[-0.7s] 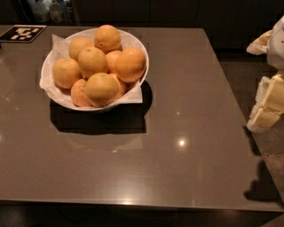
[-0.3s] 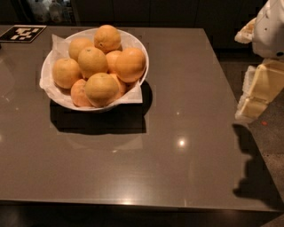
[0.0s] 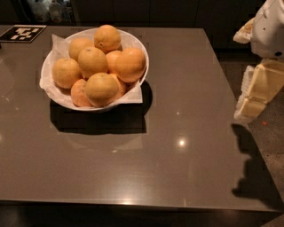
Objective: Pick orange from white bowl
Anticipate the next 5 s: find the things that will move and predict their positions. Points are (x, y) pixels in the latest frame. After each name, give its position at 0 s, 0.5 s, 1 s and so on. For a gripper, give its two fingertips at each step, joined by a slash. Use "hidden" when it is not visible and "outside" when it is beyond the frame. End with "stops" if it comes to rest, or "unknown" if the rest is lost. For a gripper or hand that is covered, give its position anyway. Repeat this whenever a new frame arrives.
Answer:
white gripper with yellow fingers: (240, 117)/(235, 39) (208, 93)/(205, 17) (193, 82)/(191, 7) (187, 78)/(185, 2) (172, 73)/(173, 0) (153, 69)/(157, 0) (134, 64)/(142, 0) (113, 61)/(124, 0) (99, 59)/(116, 1) (87, 57)/(110, 4) (83, 59)/(110, 8)

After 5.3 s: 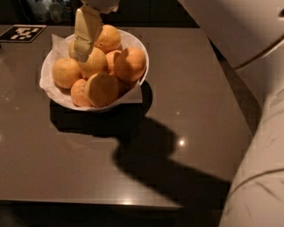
white gripper with yellow fingers: (81, 59)/(111, 10) (80, 61)/(108, 18) (79, 62)/(105, 25) (78, 63)/(103, 31) (79, 63)/(103, 35) (81, 66)/(103, 41) (82, 68)/(102, 47) (83, 71)/(102, 53) (86, 74)/(104, 56) stops

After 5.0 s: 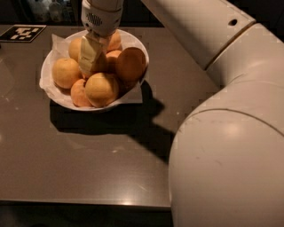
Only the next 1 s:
orange: (93, 62) (92, 55) (88, 46)
white gripper with yellow fingers: (86, 74)/(102, 56) (87, 67)/(99, 47) (84, 61)/(95, 38)

